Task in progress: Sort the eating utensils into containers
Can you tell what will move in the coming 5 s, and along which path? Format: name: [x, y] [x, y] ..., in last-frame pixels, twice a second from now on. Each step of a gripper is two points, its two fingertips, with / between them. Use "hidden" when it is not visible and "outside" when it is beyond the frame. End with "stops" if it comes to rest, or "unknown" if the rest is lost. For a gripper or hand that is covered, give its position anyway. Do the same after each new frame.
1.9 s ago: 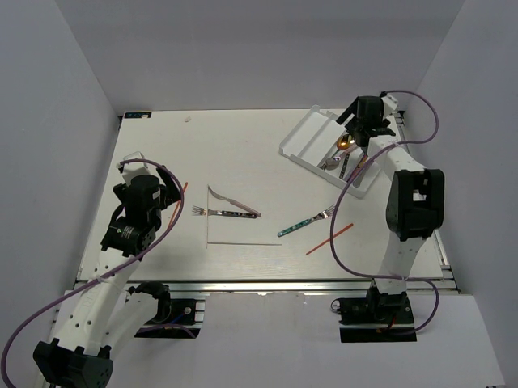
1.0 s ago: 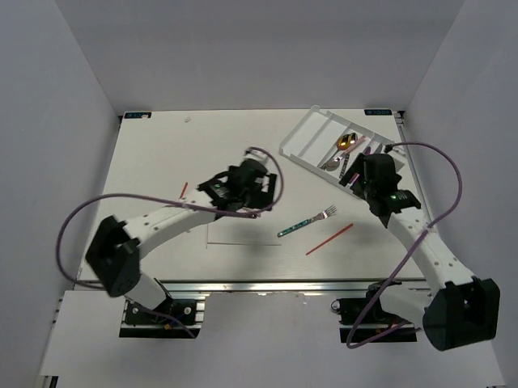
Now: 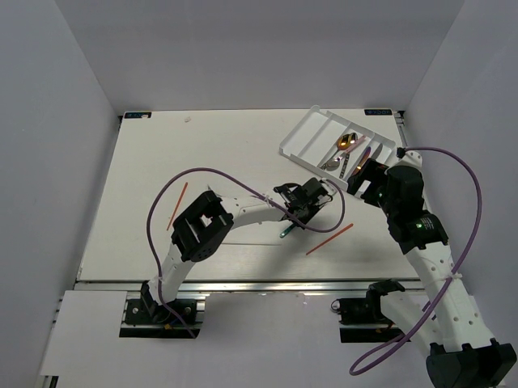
green-handled fork: [304, 217] hidden [307, 115] [321, 125] [321, 144] stops
pink-handled fork: [235, 202] [235, 202] [235, 202] [235, 202] [235, 202] [235, 202] [235, 202] [235, 201] [250, 182] [296, 138] [325, 134]
robot's left gripper: [301, 220]/[301, 220] [302, 174]/[302, 175] [305, 121]/[306, 122] [318, 132]/[319, 133] [314, 127]/[329, 134] [251, 125]/[277, 122] [137, 188]/[165, 172] [139, 200]/[169, 189] [143, 198]/[173, 188] stops
robot's right gripper: [350, 178]/[375, 188] [351, 176]/[374, 186] [343, 180]/[364, 190] [339, 181]/[361, 190] [339, 183]/[361, 191] [314, 187]/[334, 190] [236, 190]/[245, 183] [233, 205]/[239, 198] [245, 196]/[246, 196] [309, 131]/[309, 131] [323, 137]/[324, 137]

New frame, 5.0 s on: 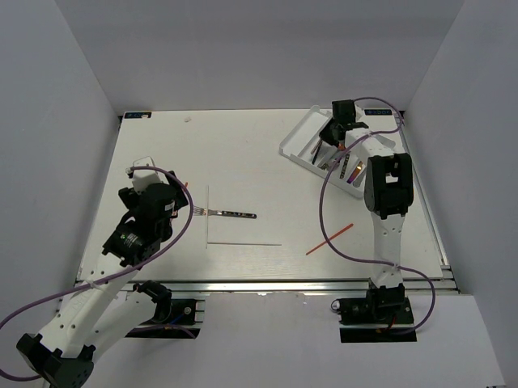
pink-handled fork: [325, 134] [326, 138] [332, 143] stops
black-handled fork: [224, 213] [224, 213] [224, 213] [224, 213] [224, 210] hidden [262, 175] [271, 171] [306, 128] [313, 130] [319, 134]
white chopstick: [207, 217] [207, 217] [207, 217] [207, 217] [210, 213] [228, 197] [235, 185] [228, 210] stops
robot's left gripper: [144, 198]/[173, 187] [145, 198]/[175, 188] [137, 200]/[166, 188] [119, 205]/[146, 187] [123, 204]/[151, 187] stops
robot's right gripper: [323, 137]/[324, 137] [317, 135]/[326, 142] [243, 153]/[260, 145] [226, 212]/[232, 199] [232, 211]/[232, 209] [255, 196]/[256, 194] [267, 177]/[267, 176] [276, 174]/[276, 172] [292, 134]/[294, 133] [318, 132]/[319, 133] [317, 144]/[318, 146]

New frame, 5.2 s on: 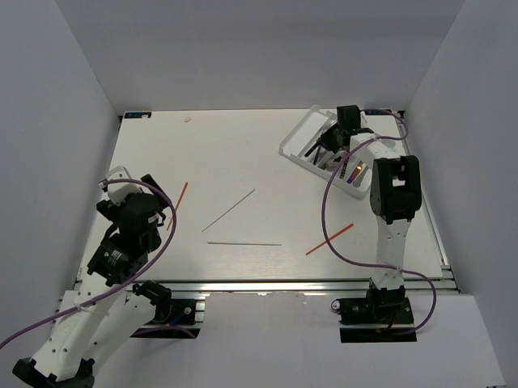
orange chopstick: [177, 206] [177, 206] [177, 206] [177, 206] [178, 206] [186, 207] [210, 194] [235, 182] [254, 175] [281, 145] [302, 124]
robot's left gripper: [125, 202]/[154, 186] [127, 202]/[156, 187] [149, 193]/[175, 182] [175, 190]/[193, 186] [181, 191]/[187, 190] [185, 191]/[185, 191] [198, 171]/[198, 171] [236, 160]/[236, 160] [240, 161]/[244, 159] [173, 157]/[199, 147] [155, 184]/[182, 176]
robot's right gripper: [319, 141]/[320, 143] [314, 134]/[326, 148] [314, 125]/[330, 133] [299, 172]/[313, 176] [298, 173]/[312, 175] [297, 172]/[311, 173] [291, 175]/[301, 176] [244, 176]/[255, 174] [240, 178]/[240, 178] [283, 135]/[283, 135] [305, 128]/[305, 128]

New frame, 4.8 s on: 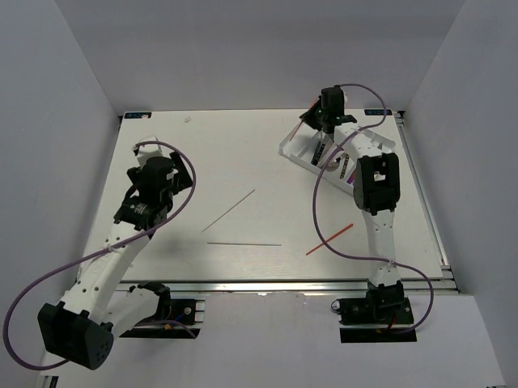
orange chopstick: [304, 120] [300, 129] [297, 134] stops
white chopstick: [228, 210] [228, 210] [228, 210] [228, 210] [229, 212] [238, 217] [242, 200] [242, 188] stops
white chopstick: [244, 243] [244, 243] [244, 243] [244, 243] [244, 246] [243, 259] stops
robot's left gripper: [154, 182]/[182, 172] [156, 184]/[184, 176] [184, 185]/[211, 183] [240, 189]/[259, 197] [246, 197]/[252, 201] [250, 199]/[250, 199] [247, 180]/[247, 180] [248, 144]/[249, 144] [229, 157]/[244, 157] [235, 166]/[248, 167] [240, 173]/[241, 173]
robot's right gripper: [301, 118]/[301, 118] [302, 125]/[308, 131] [305, 115]/[324, 126] [309, 169]/[330, 173] [308, 169]/[327, 170] [306, 174]/[324, 175] [288, 195]/[302, 197] [265, 183]/[278, 183] [278, 190]/[294, 193] [281, 194]/[298, 196] [281, 193]/[297, 194]

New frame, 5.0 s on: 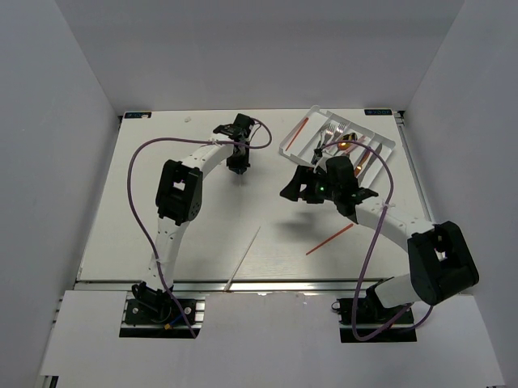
white chopstick: [240, 190] [241, 190] [242, 189] [242, 188] [245, 187] [252, 180] [267, 160] [289, 125] [298, 131] stops
robot's left gripper: [239, 173]/[242, 173] [240, 172]/[241, 172] [241, 171]/[242, 171] [242, 168]/[243, 168] [244, 166]/[245, 166] [246, 165]/[247, 164] [229, 156]/[253, 152] [196, 178]/[223, 177] [198, 198]/[224, 199] [206, 200]/[232, 202] [211, 203]/[236, 207]
robot's right gripper: [281, 193]/[298, 194] [282, 196]/[296, 198] [278, 199]/[291, 202] [268, 205]/[281, 208] [252, 183]/[263, 185] [240, 182]/[246, 183] [249, 178]/[249, 178] [284, 126]/[284, 126] [301, 133]/[301, 133] [306, 125]/[307, 125] [304, 119]/[313, 129]

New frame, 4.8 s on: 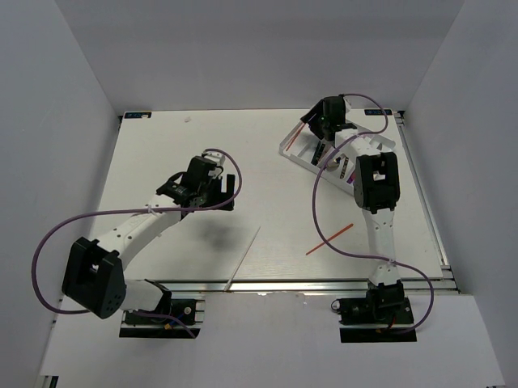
white chopstick: [243, 259] [243, 259] [243, 259] [243, 259] [243, 259] [243, 259] [249, 253] [260, 237] [267, 229] [275, 223] [279, 221]
robot's left gripper: [208, 200]/[233, 203] [227, 222]/[250, 228] [235, 237]/[255, 245] [226, 251]/[243, 257] [227, 261]/[241, 266] [233, 269]/[239, 271] [245, 265]/[245, 265] [257, 245]/[257, 245] [260, 237]/[260, 237] [272, 231]/[272, 231] [274, 226]/[279, 228]
robot's right gripper: [303, 119]/[312, 128] [313, 103]/[326, 111] [314, 174]/[329, 178] [315, 175]/[330, 178] [314, 177]/[329, 179] [314, 178]/[328, 180] [308, 183]/[326, 186] [305, 190]/[323, 194] [302, 199]/[316, 204] [279, 209]/[292, 215] [275, 210]/[275, 210]

